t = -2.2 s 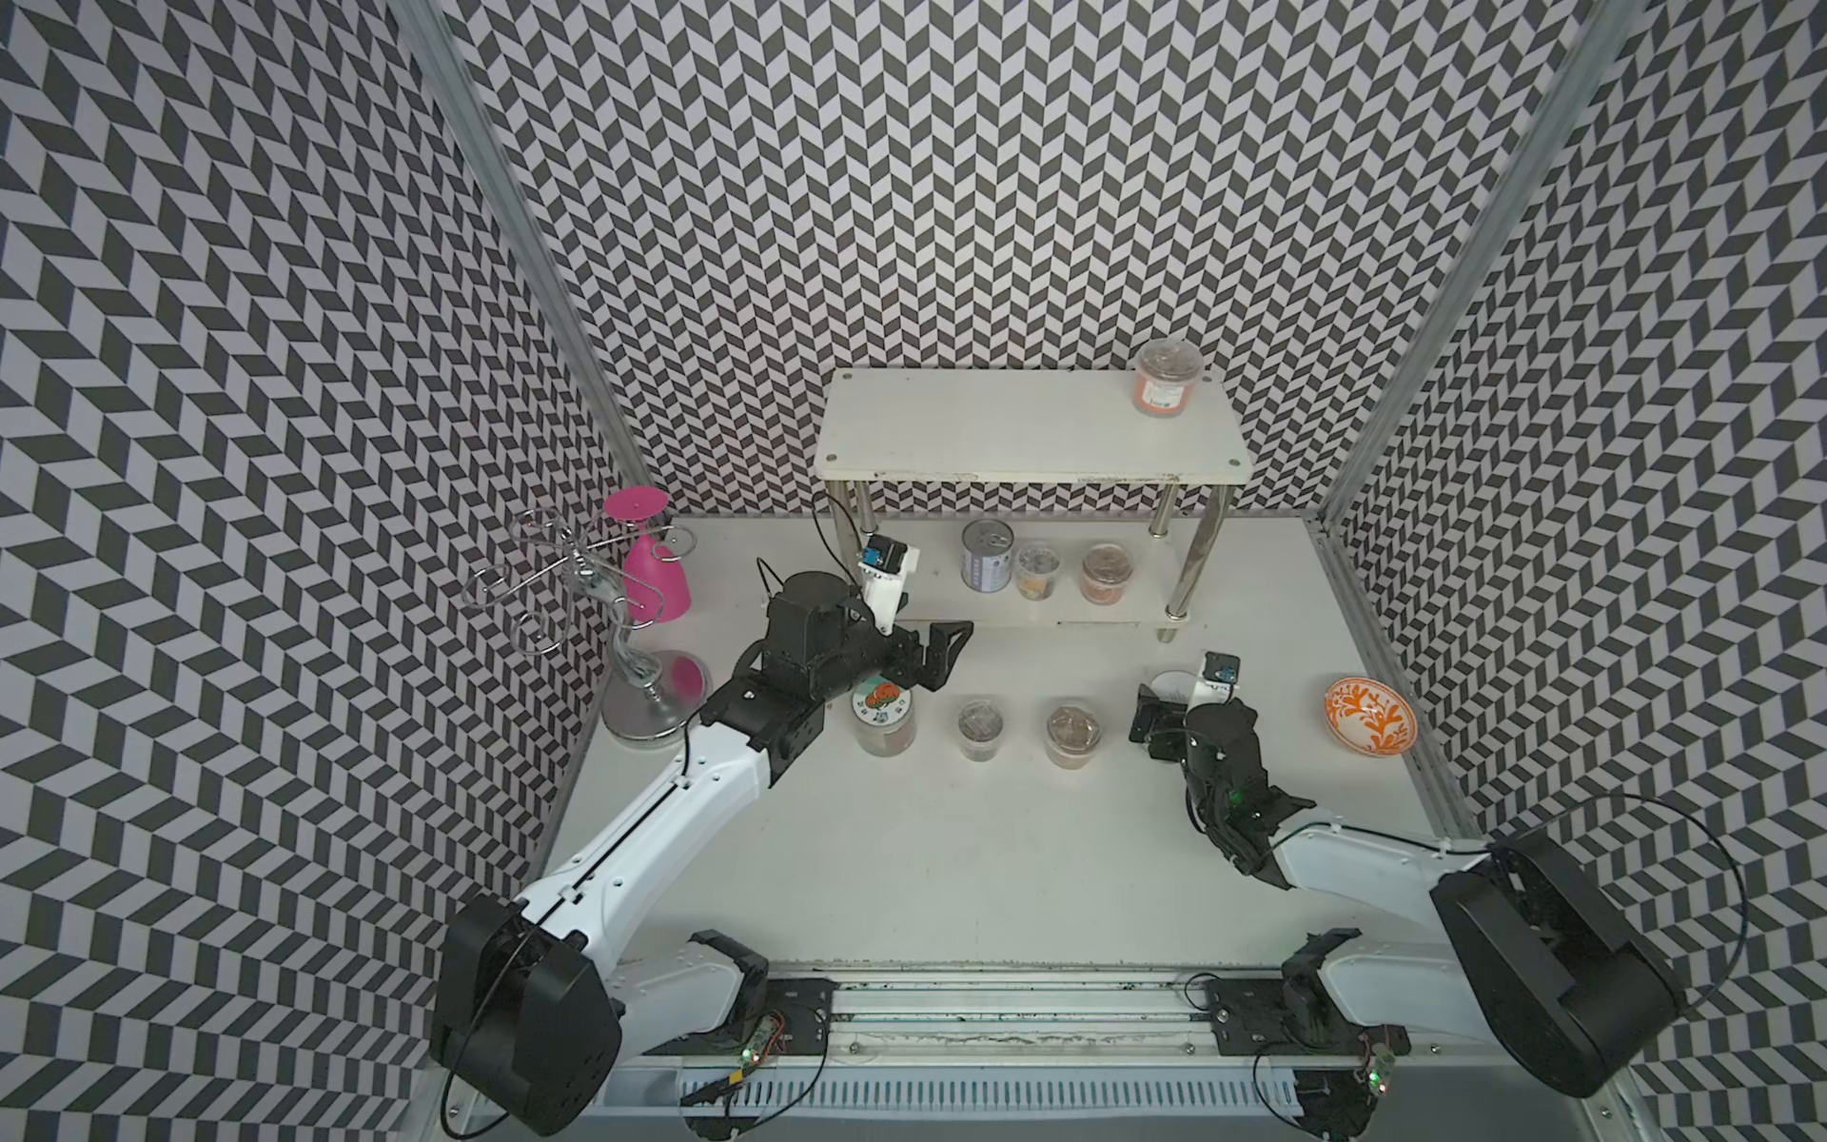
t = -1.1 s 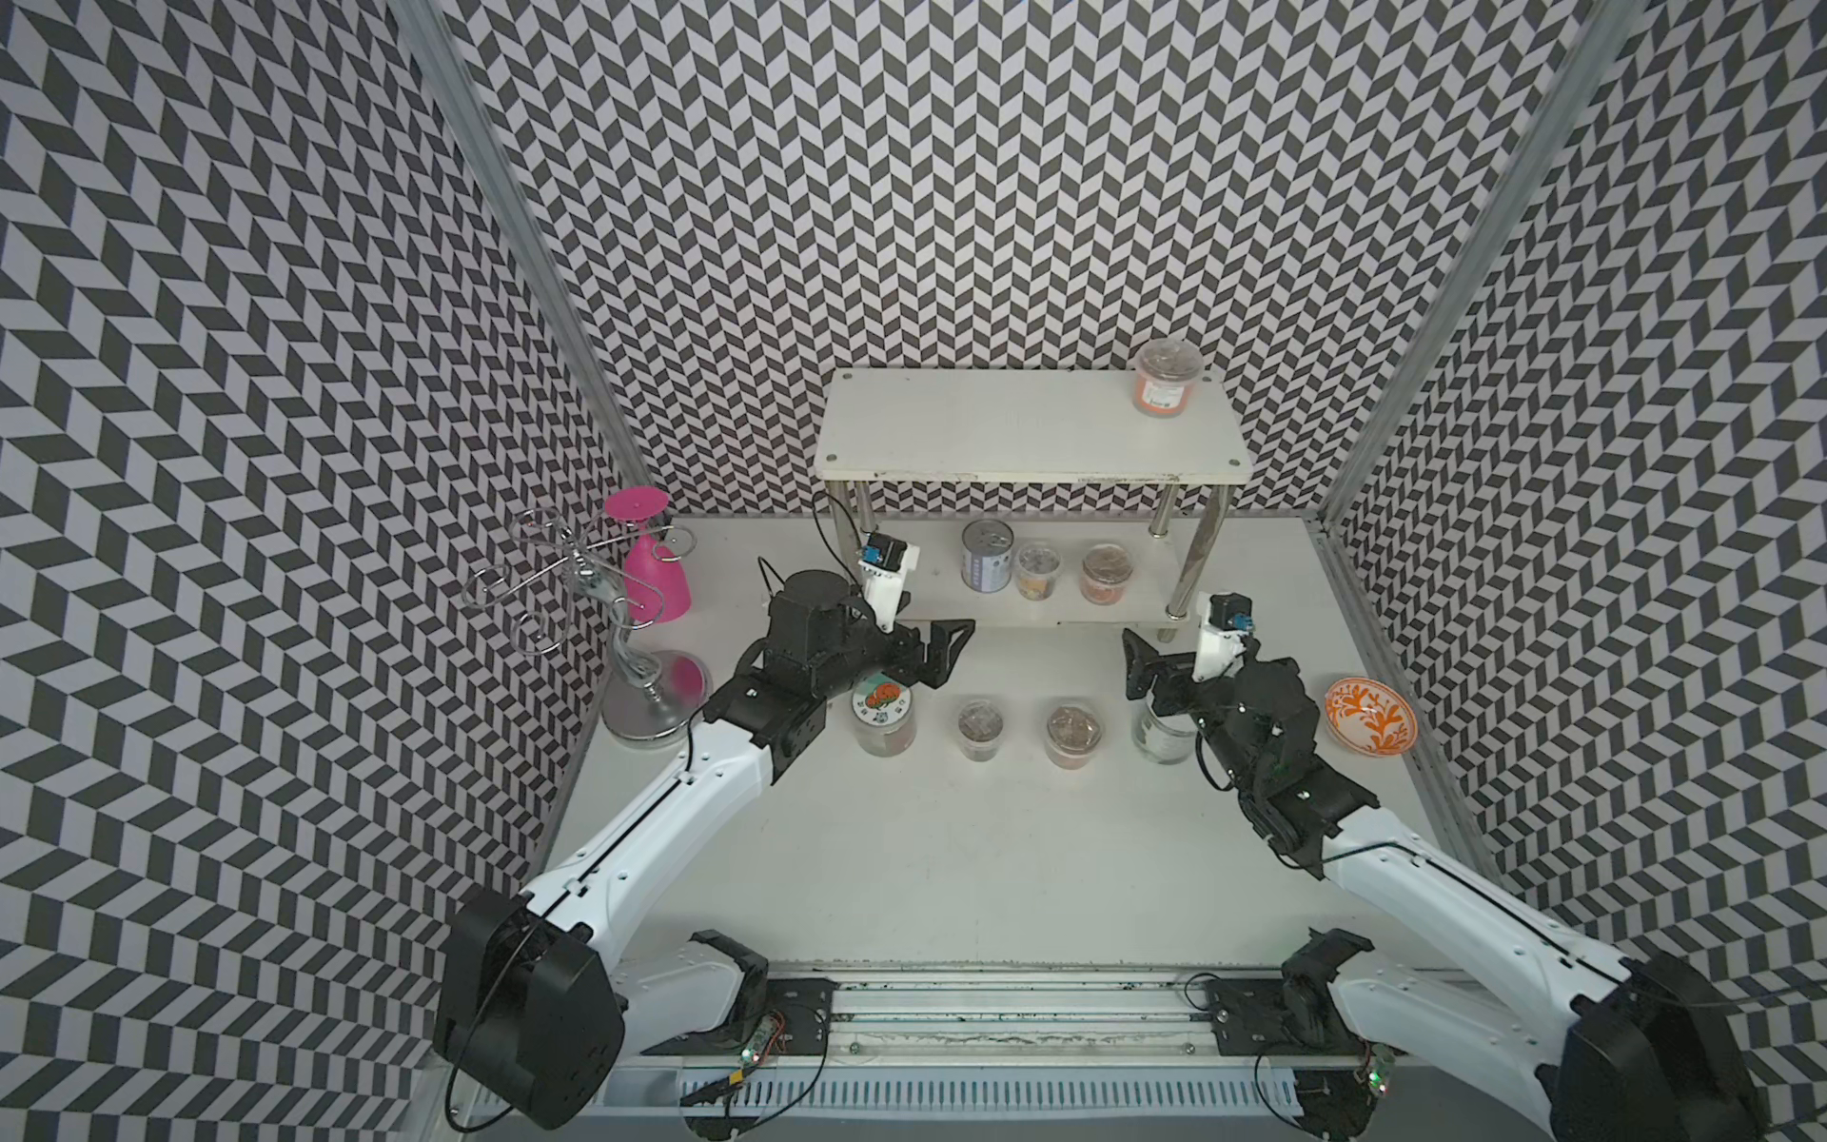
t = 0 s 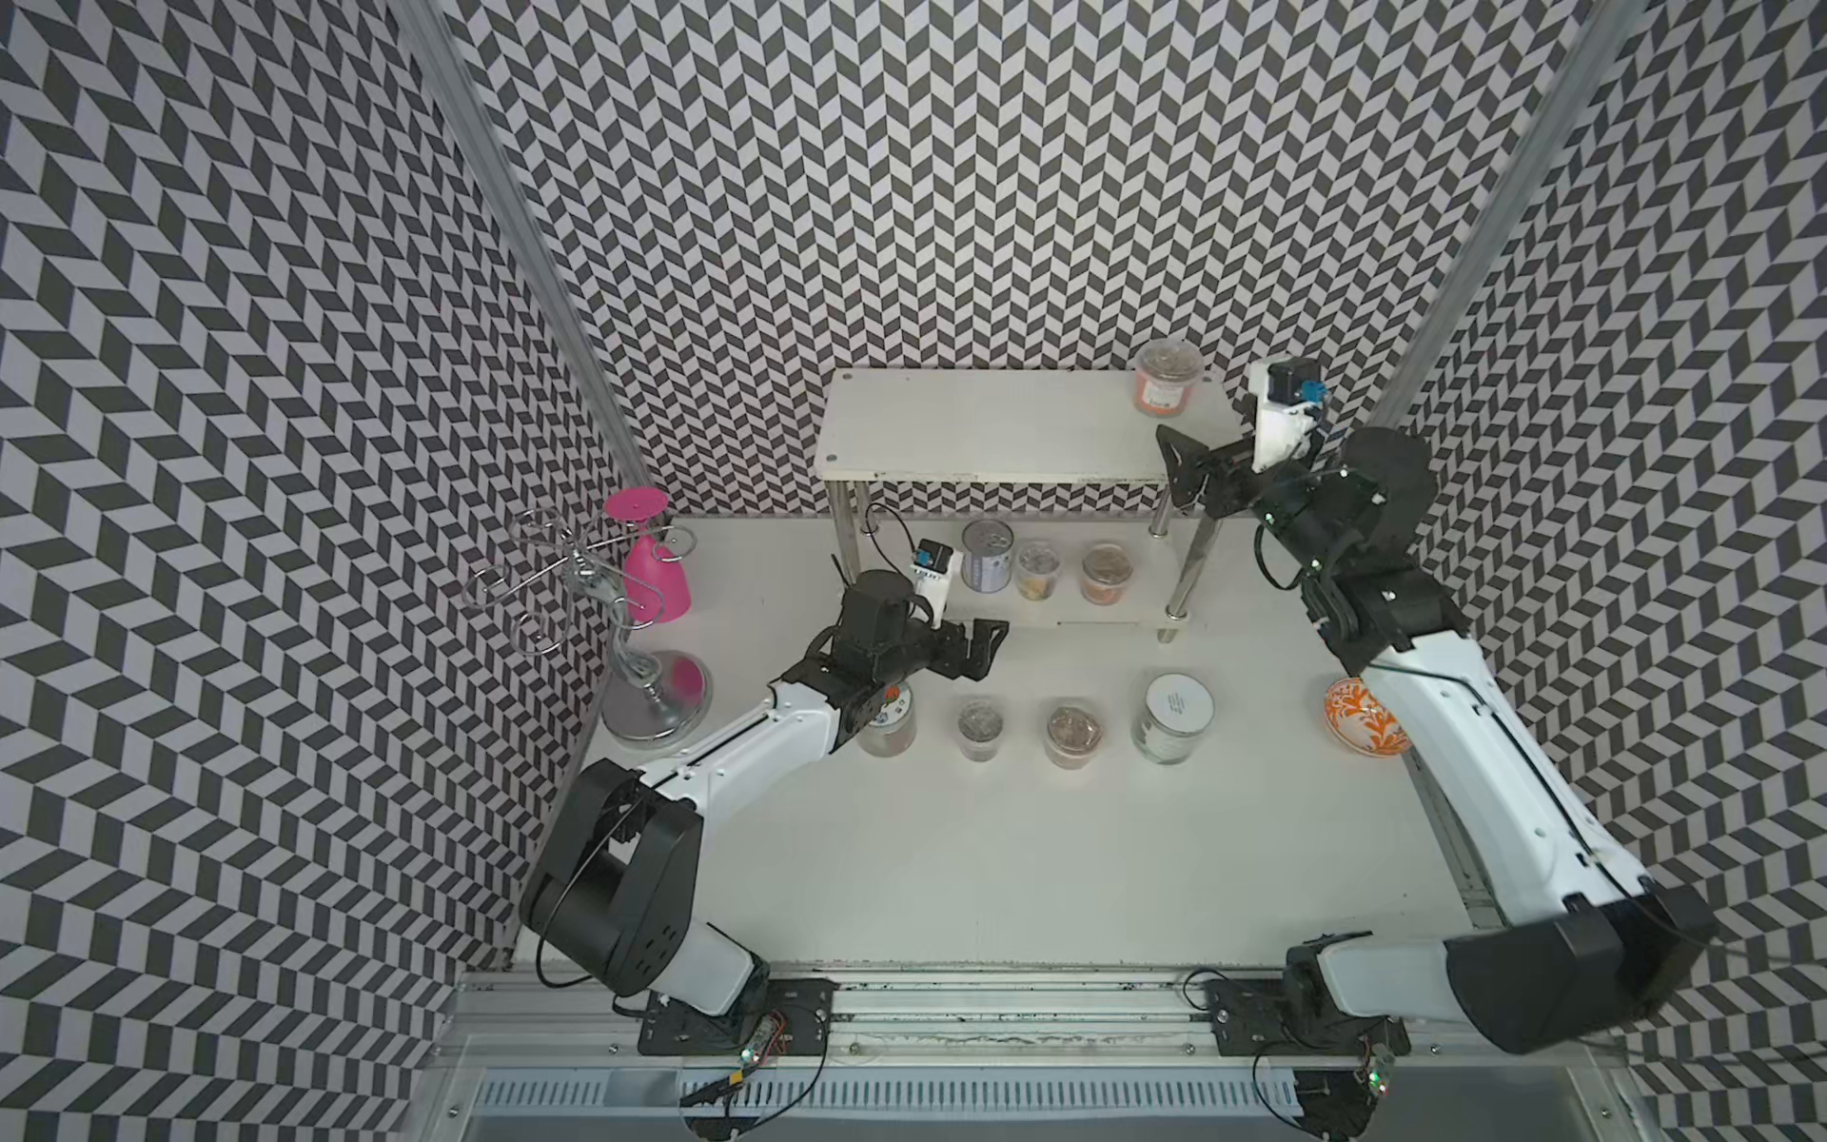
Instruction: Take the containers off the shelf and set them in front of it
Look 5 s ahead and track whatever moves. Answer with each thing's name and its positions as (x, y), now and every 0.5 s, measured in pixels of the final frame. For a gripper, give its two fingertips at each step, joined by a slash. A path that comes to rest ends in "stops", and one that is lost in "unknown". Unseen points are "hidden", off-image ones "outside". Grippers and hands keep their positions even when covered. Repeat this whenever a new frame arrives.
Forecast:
clear tub with red and white label: (1165, 377) (1165, 377) (1166, 374) (1170, 370) (1182, 381) (1128, 547) (1046, 723) (943, 813) (889, 824) stops
robot's left gripper: (947, 605)/(1008, 627) (955, 601)/(1015, 625) (960, 602)/(1020, 627) (960, 599)/(1021, 624) (961, 593)/(1022, 619) (948, 574)/(1008, 601) (934, 558)/(993, 588) stops
robot's right gripper: (1163, 428)/(1244, 401) (1143, 385)/(1215, 364) (1136, 370)/(1207, 352) (1143, 359)/(1198, 344) (1150, 381)/(1206, 358) (1105, 520)/(1155, 474) (1021, 771)/(1041, 707) (922, 845)/(931, 782) (862, 850)/(868, 790) stops

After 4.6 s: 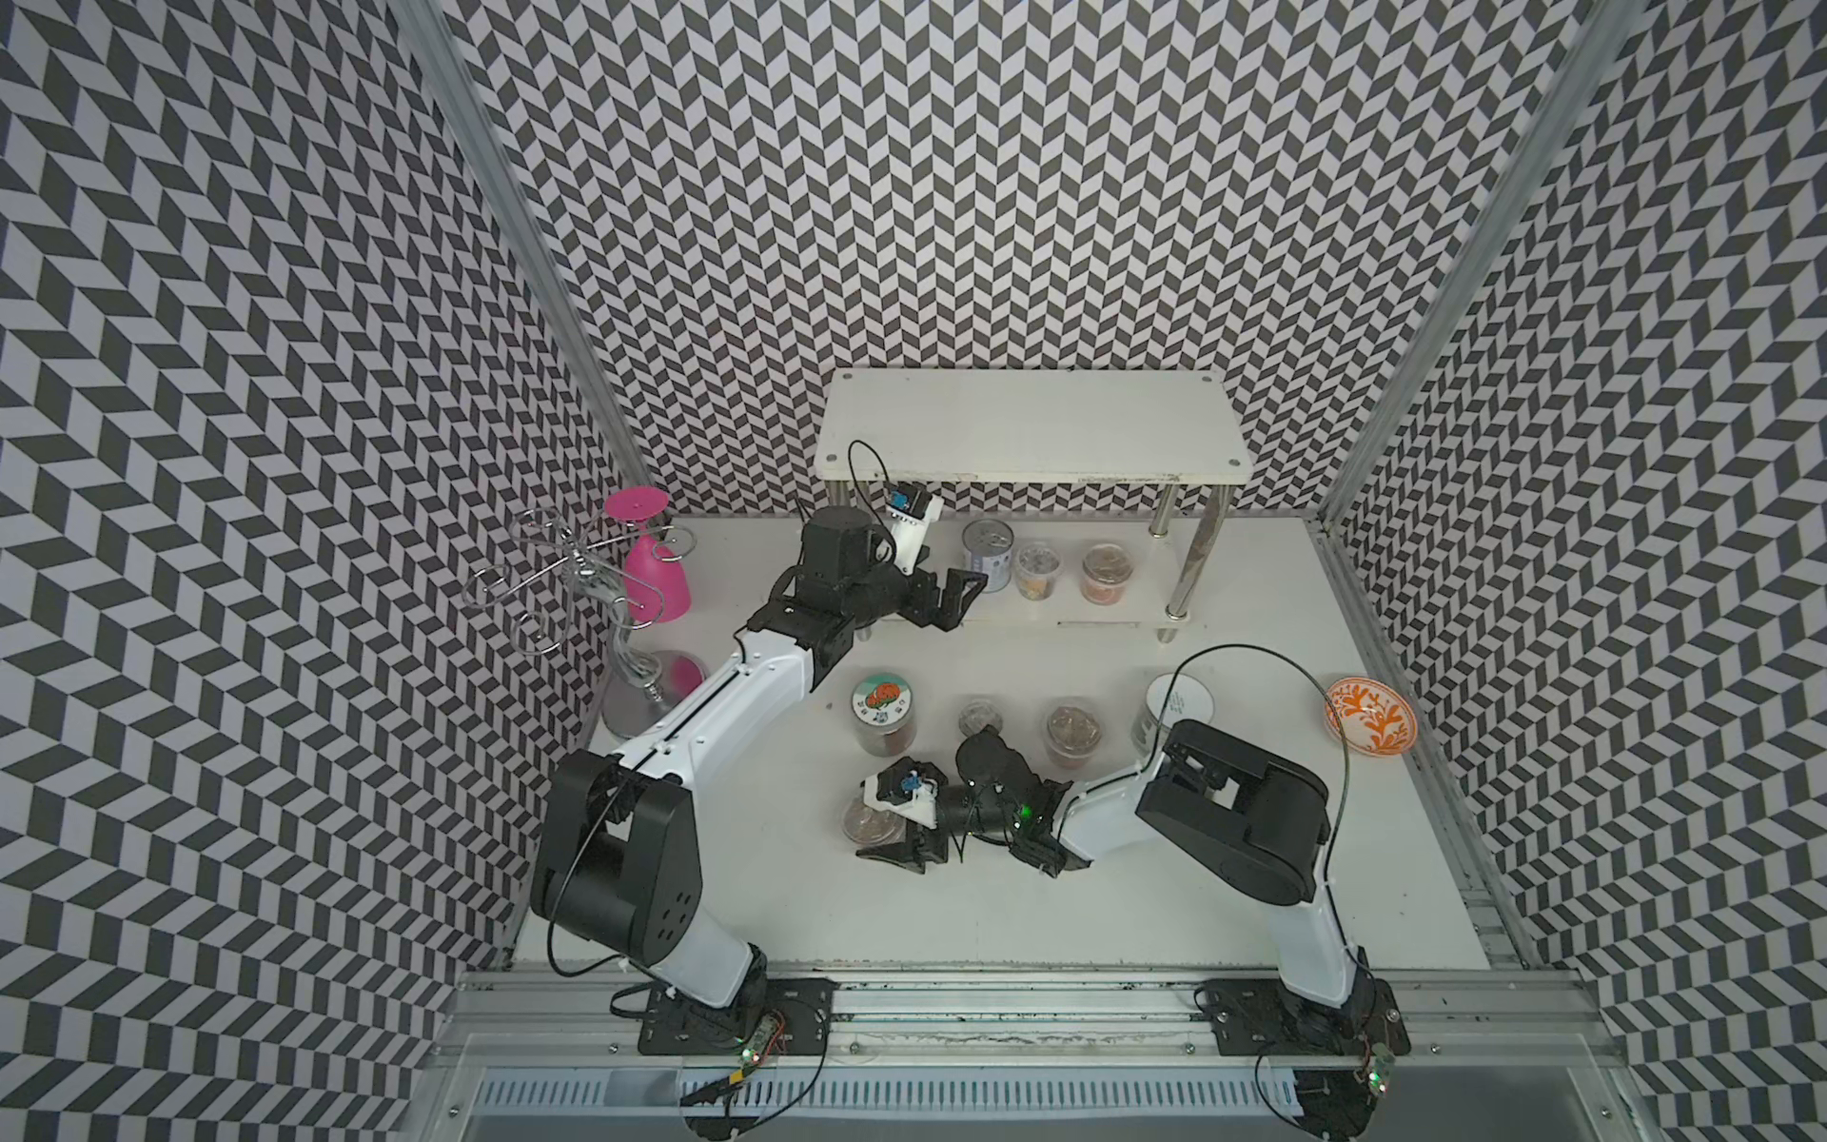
silver tin can: (988, 554) (988, 554) (988, 554) (988, 554) (988, 554) (988, 554) (988, 554) (988, 554) (987, 555) (980, 567) (988, 608)
robot's left gripper: (929, 551)/(985, 579) (927, 558)/(982, 586) (927, 558)/(981, 585) (928, 560)/(982, 587) (922, 571)/(979, 591) (950, 586)/(1011, 601) (957, 556)/(1018, 569) (957, 547)/(1016, 561) (965, 538)/(1014, 552) (959, 552)/(1005, 568) (965, 585)/(1012, 606)
robot's right gripper: (857, 855)/(861, 792) (860, 859)/(864, 791) (858, 854)/(866, 775) (882, 869)/(887, 787) (939, 806)/(959, 723) (1038, 713)/(1082, 650) (1091, 688)/(1144, 633) stops

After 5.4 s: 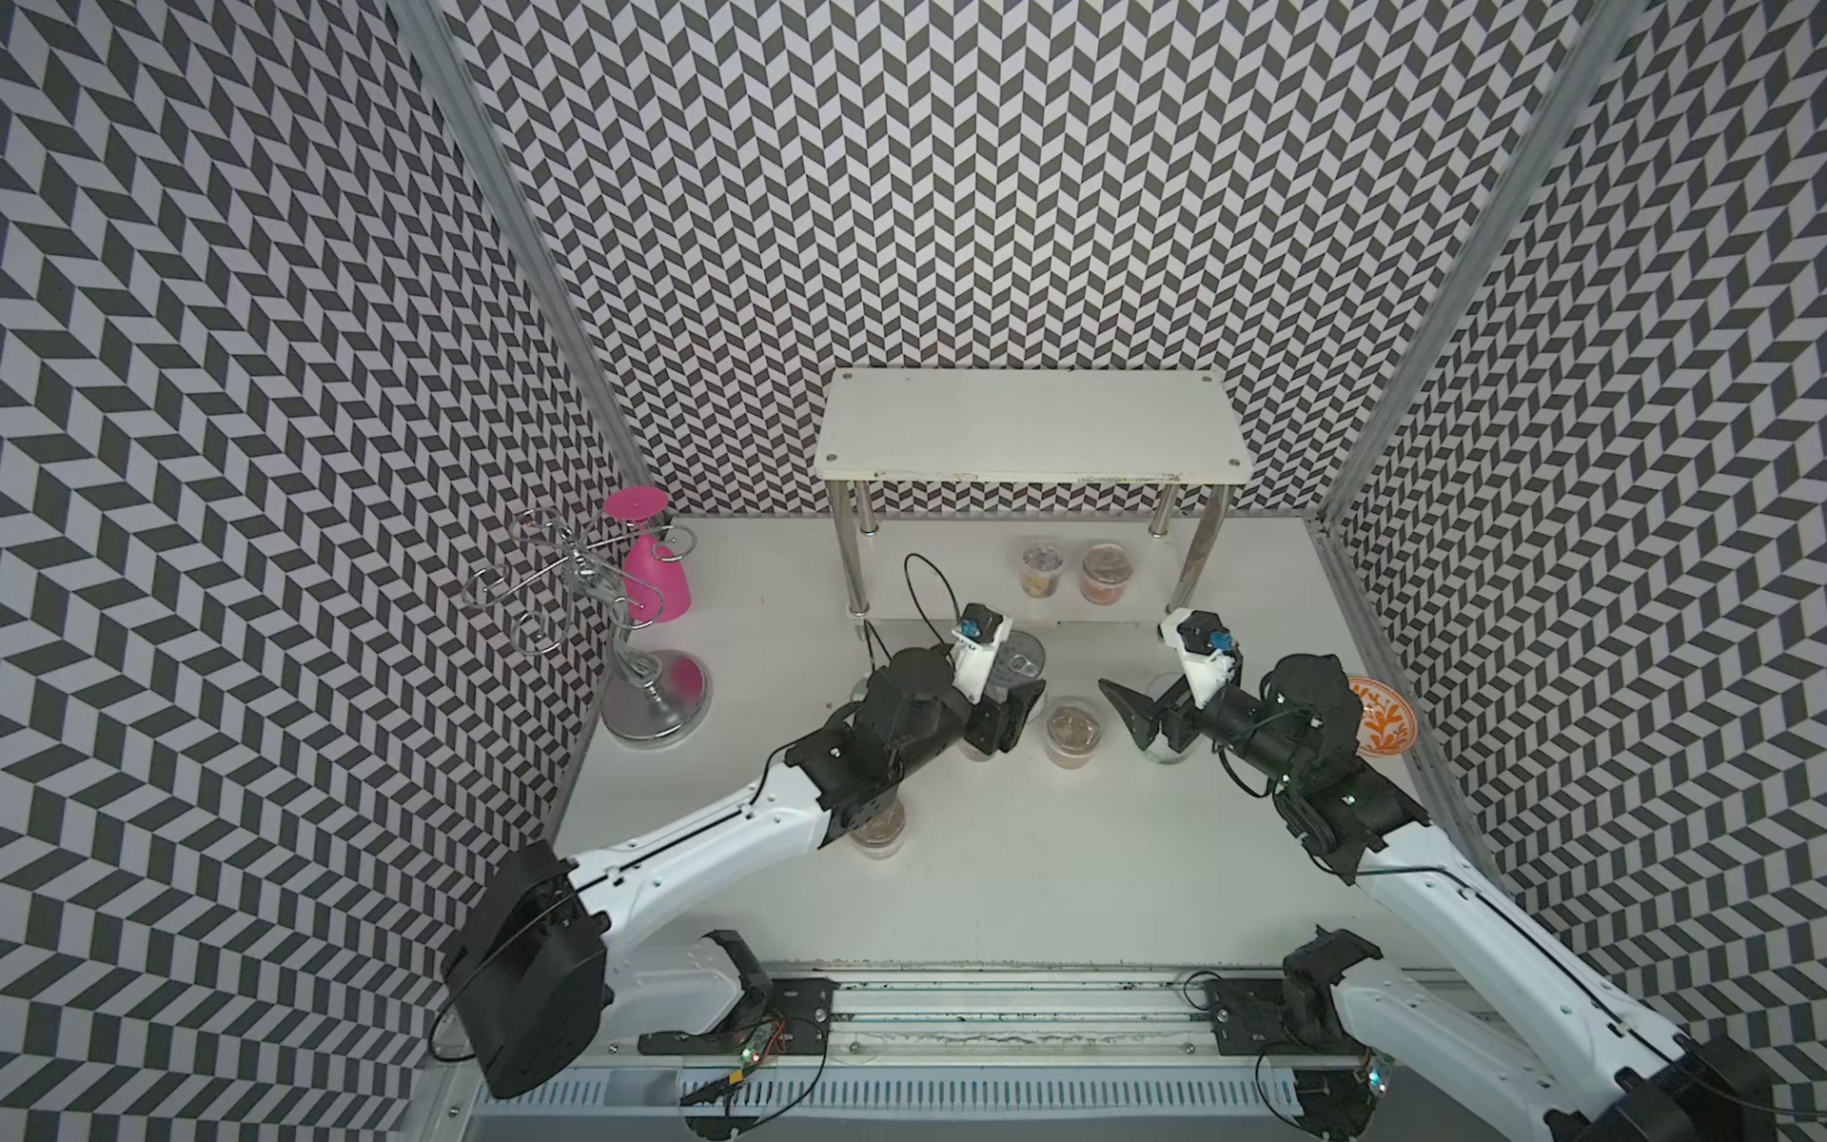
silver tin can: (1013, 674) (1000, 787) (993, 815) stops
small clear seed cup: (1042, 571) (1042, 571) (1042, 571) (1042, 571) (1042, 571) (1042, 571) (1042, 571) (1042, 570) (1043, 570) (1062, 604) (1081, 689)
robot's left gripper: (989, 652)/(1040, 684) (974, 791)/(1023, 825) (963, 794)/(1014, 825) (953, 795)/(1013, 830) (949, 778)/(1017, 818) (941, 745)/(1011, 784) (938, 741)/(1007, 779) (939, 740)/(1007, 779) (938, 739)/(1006, 777) (935, 735)/(1002, 773) (924, 720)/(991, 754)
robot's right gripper: (1101, 682)/(1156, 631) (1102, 682)/(1158, 631) (1104, 683)/(1160, 632) (1104, 684)/(1160, 633) (1076, 679)/(1127, 639) (1012, 601)/(1073, 594) (1007, 582)/(1068, 580) (1015, 553)/(1071, 549) (1016, 553)/(1059, 544) (1019, 579)/(1060, 563) (1039, 684)/(1074, 651)

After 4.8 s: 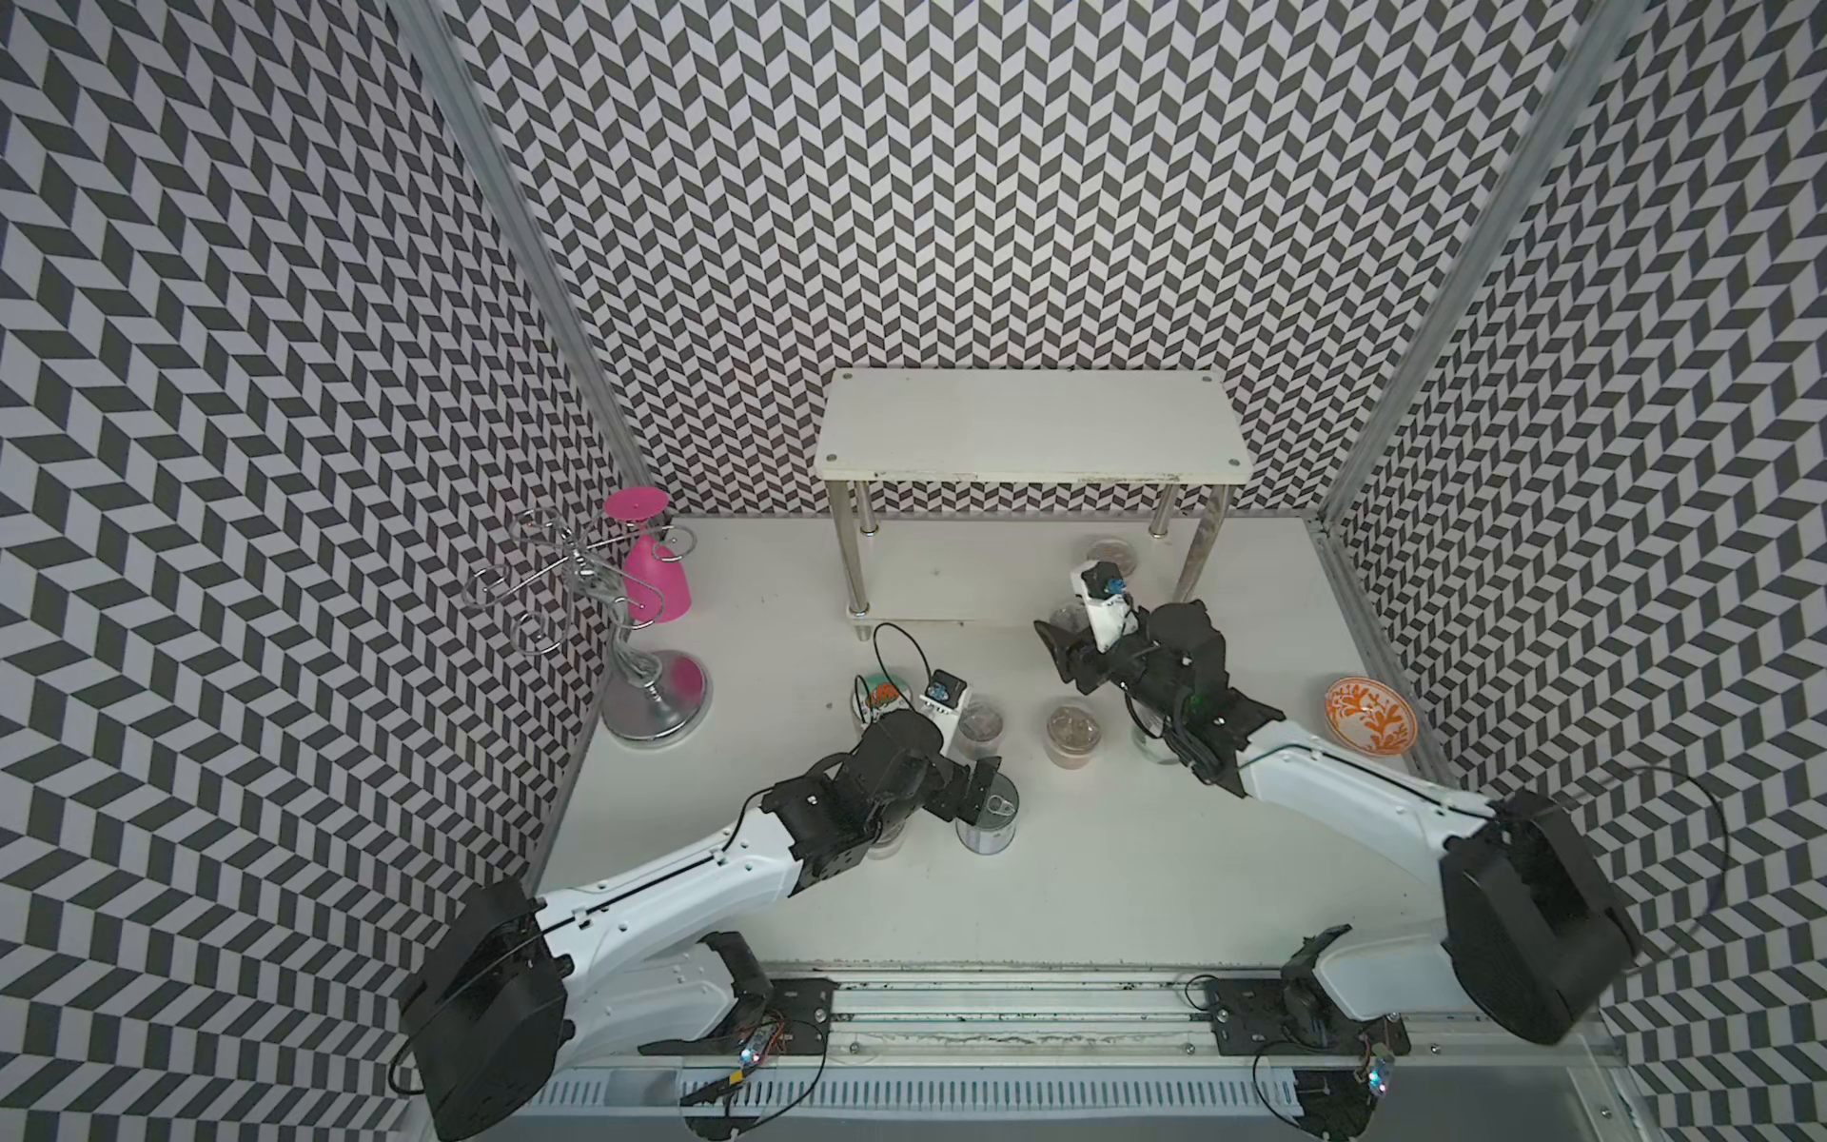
small clear seed cup: (1076, 631) (1089, 755) (1095, 808) (1091, 824) stops
clear seed tub with orange label: (1110, 568) (1110, 568) (1110, 568) (1110, 568) (1110, 568) (1110, 568) (1110, 568) (1108, 562) (1105, 557) (1113, 575) (1121, 624)
robot's left gripper: (928, 726)/(996, 761) (923, 717)/(989, 751) (923, 715)/(989, 750) (923, 713)/(989, 747) (926, 712)/(992, 747) (931, 705)/(997, 740) (940, 689)/(1008, 724) (947, 678)/(1014, 707) (946, 669)/(1013, 695) stops
robot's right gripper: (1034, 624)/(1073, 599) (1050, 775)/(1080, 739) (1057, 813)/(1091, 785) (1048, 819)/(1090, 788) (1047, 798)/(1105, 760) (1078, 606)/(1147, 599) (1072, 554)/(1136, 560) (1074, 538)/(1137, 544) (1075, 530)/(1124, 530) (1073, 540)/(1121, 535) (1073, 599)/(1124, 582)

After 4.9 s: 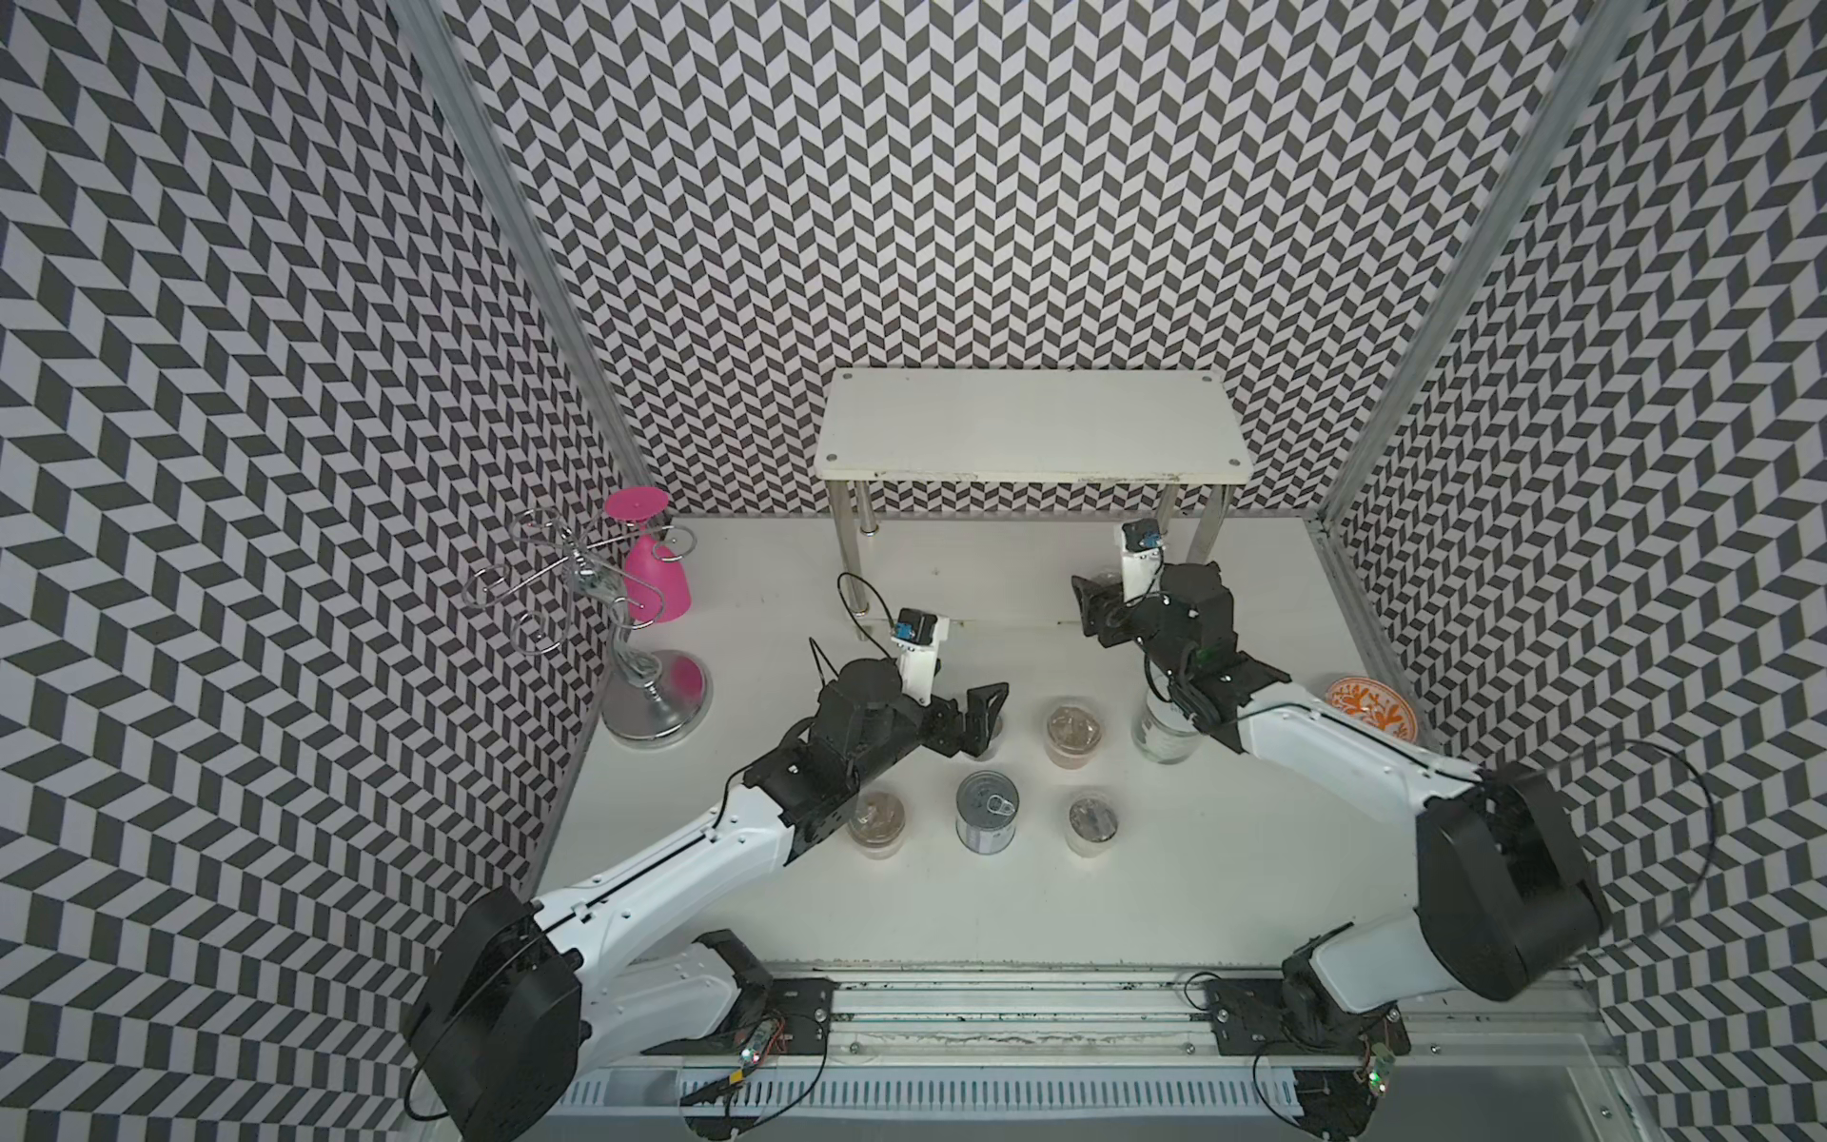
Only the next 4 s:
clear seed tub with orange label: (1119, 597) (1128, 731) (1170, 802) hidden hidden hidden (1182, 817) stops
robot's left gripper: (940, 664)/(1006, 688) (948, 666)/(1010, 693) (958, 688)/(1015, 720) (959, 692)/(1016, 724) (961, 689)/(1017, 723) (959, 695)/(1015, 727) (899, 677)/(963, 699) (743, 664)/(810, 651) (729, 671)/(796, 660)
robot's right gripper: (1074, 579)/(1125, 565) (1077, 710)/(1129, 693) (1127, 767)/(1183, 769) (1152, 774)/(1210, 785) (1157, 773)/(1215, 788) (1152, 775)/(1230, 795) (1152, 693)/(1231, 702) (1239, 652)/(1315, 664) (1234, 642)/(1305, 651)

